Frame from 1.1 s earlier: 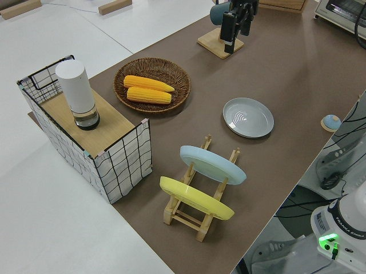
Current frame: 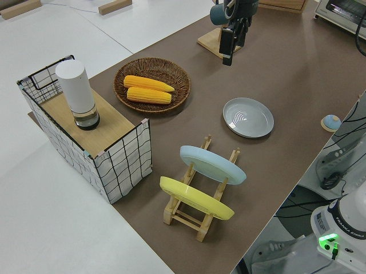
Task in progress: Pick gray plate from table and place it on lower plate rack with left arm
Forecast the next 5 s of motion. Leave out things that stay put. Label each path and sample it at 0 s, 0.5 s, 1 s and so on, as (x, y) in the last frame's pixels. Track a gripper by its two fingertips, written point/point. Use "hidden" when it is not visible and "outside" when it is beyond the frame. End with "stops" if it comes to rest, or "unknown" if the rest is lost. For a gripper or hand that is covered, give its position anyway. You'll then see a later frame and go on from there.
gray plate: (248, 118) (248, 118) (248, 118) (248, 118) (248, 118) (248, 117) (247, 117) (243, 114) (240, 112) (236, 112) (231, 118)
black robot gripper: (226, 64)/(240, 46) (230, 88)/(242, 69) (234, 111)/(244, 92) (237, 128)/(246, 109) (239, 136)/(246, 119) (239, 136)/(243, 126) (238, 136)/(240, 132) (236, 131)/(237, 128) (234, 126)/(235, 123) (230, 123)/(231, 120) (225, 123)/(226, 120)

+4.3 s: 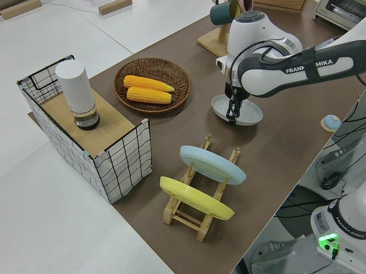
gray plate: (237, 110) (232, 116) (227, 122) (223, 127) (225, 131) (227, 135) (228, 138) stops
black robot gripper: (232, 123)/(233, 120) (226, 123)/(228, 120) (221, 122)/(222, 120) (217, 123)/(218, 120) (218, 126)/(220, 123) (220, 129)/(222, 126) (222, 131)/(224, 128) (225, 129)/(226, 126) (227, 127)/(228, 124) (229, 127)/(230, 123) (232, 117)/(234, 112)

